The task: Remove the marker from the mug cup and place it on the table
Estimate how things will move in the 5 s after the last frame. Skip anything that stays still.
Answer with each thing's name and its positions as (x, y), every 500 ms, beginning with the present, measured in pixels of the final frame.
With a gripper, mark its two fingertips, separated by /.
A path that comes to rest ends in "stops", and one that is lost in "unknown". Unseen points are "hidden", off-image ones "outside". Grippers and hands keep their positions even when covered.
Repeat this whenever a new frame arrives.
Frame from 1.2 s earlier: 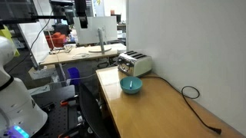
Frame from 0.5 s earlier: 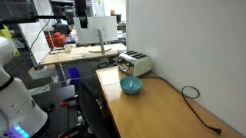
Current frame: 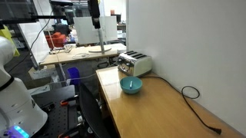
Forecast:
gripper: (99, 28)/(96, 25) (115, 41)/(109, 38) (122, 56)/(111, 54) (124, 60)/(111, 59) (124, 61)/(112, 60) (131, 68)/(119, 67) (137, 74)/(126, 73) (138, 76)/(127, 75) (138, 78)/(127, 77) (139, 81)/(128, 80) (137, 83)/(127, 82)

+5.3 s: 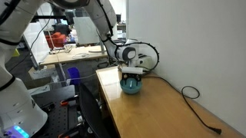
white marker with blue cap: (131, 85) (132, 84) (132, 84) (132, 83) (132, 82) (137, 84) (139, 88) (138, 89) (139, 88) (141, 96) (142, 103)
gripper: (137, 85)/(126, 84) (135, 87)/(129, 86) (133, 87)/(132, 87) (133, 84)/(132, 84) (131, 79)/(130, 78) (138, 79)/(136, 79) (144, 88)/(142, 88) (142, 89)/(141, 89) (143, 87)/(141, 86) (146, 91)/(142, 88) (147, 88)/(138, 84)

